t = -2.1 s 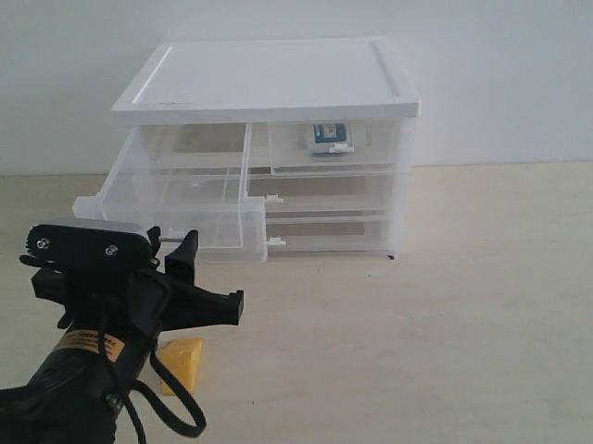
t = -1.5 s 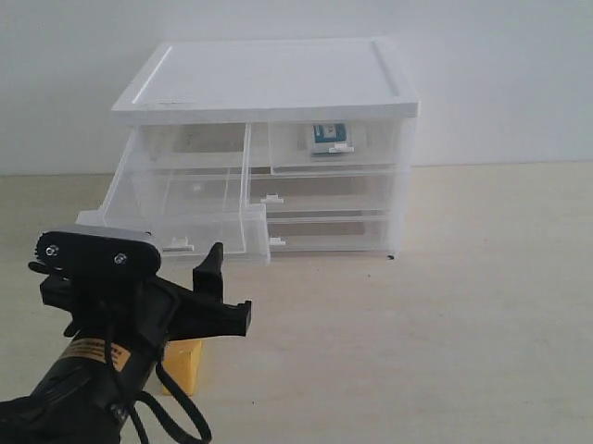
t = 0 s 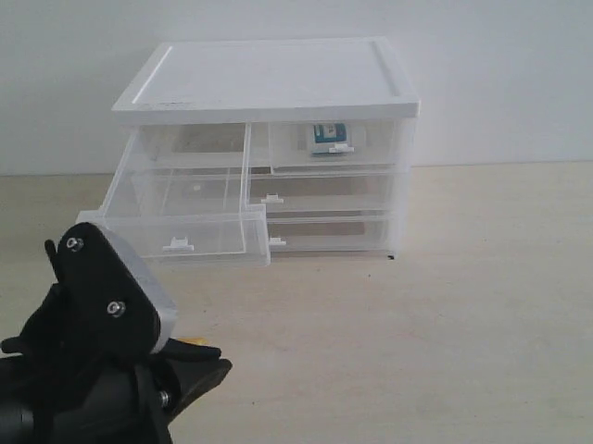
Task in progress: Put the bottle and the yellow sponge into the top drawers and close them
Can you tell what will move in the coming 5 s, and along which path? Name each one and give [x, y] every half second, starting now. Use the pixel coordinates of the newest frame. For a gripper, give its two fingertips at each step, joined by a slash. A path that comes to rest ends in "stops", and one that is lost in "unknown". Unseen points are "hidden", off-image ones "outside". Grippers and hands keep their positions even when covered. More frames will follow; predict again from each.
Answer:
yellow wedge sponge: [182, 366] [182, 366] [182, 366] [182, 366] [182, 366] [182, 366] [182, 366] [184, 362] [191, 347] [189, 354] [196, 242]
robot's left gripper: [216, 363]/[220, 368] outside outside [131, 393]/[185, 431] [161, 368]/[230, 404] [143, 335]/[215, 356] [146, 370]/[215, 393] [160, 359]/[216, 376] [169, 347]/[199, 359] [159, 369]/[189, 386] [169, 263]/[199, 283]

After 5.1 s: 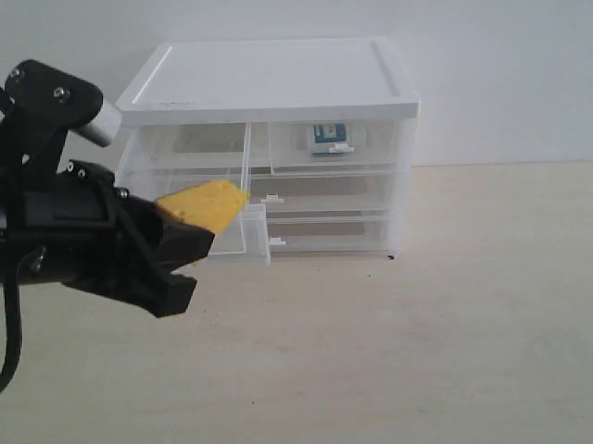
yellow wedge sponge: [198, 214] [192, 187] [186, 168] [186, 181] [185, 189] [185, 189] [185, 189] [186, 182] [188, 159] [191, 140] [196, 138]
small clear plastic drawer: [180, 199] [180, 199] [180, 199] [179, 200] [178, 201] [178, 201] [178, 201] [180, 193] [187, 170] [194, 152] [198, 147]
robot's left gripper: [175, 226]/[206, 245] [155, 152]/[186, 169] [169, 170]/[198, 180] [176, 168]/[206, 175] [165, 165]/[217, 178] [134, 163]/[158, 174] [181, 258]/[184, 261] [181, 233]/[184, 236] [192, 203]/[195, 205] [194, 165]/[196, 167] [196, 145]/[199, 147]

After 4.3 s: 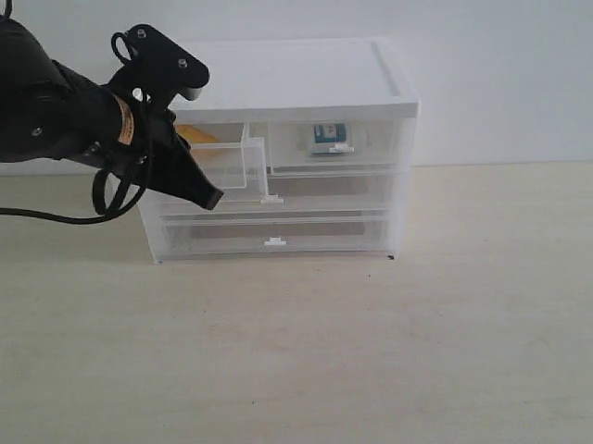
yellow wedge sponge: [189, 142] [194, 139] [198, 136] stops
small clear plastic drawer: [193, 154] [197, 149] [201, 144] stops
robot's left gripper: [184, 167]/[187, 170] [194, 152]/[197, 153] [177, 157]/[180, 158] [79, 165]/[84, 167] [1, 235]/[5, 235] outside outside outside outside outside outside

